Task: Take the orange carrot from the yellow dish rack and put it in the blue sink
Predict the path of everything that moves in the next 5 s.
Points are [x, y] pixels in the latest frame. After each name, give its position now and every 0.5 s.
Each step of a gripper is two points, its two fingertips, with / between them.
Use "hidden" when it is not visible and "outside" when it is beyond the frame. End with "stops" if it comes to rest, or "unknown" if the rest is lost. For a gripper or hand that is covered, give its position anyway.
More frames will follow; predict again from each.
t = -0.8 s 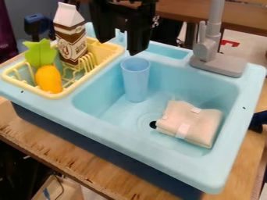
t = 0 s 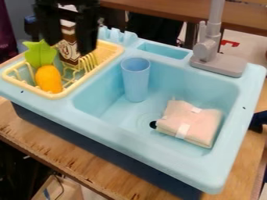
orange toy carrot: [45, 70] [45, 70] [45, 70] [45, 70] [49, 73] [50, 47] [69, 41] [114, 67] [159, 93] [137, 102] [133, 115]
black robot gripper: [51, 45]/[86, 55] [45, 54]/[79, 63] [39, 64]/[72, 70] [33, 73]/[66, 78] [36, 84]/[67, 87] [37, 54]/[64, 56] [55, 45]/[81, 46] [100, 69]/[127, 68] [145, 93]/[174, 90] [124, 103]/[151, 99] [118, 115]/[144, 112]

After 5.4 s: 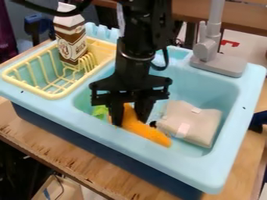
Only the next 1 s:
black robot gripper: [116, 126]/[141, 123] [107, 121]/[140, 118] [104, 98]/[144, 97]

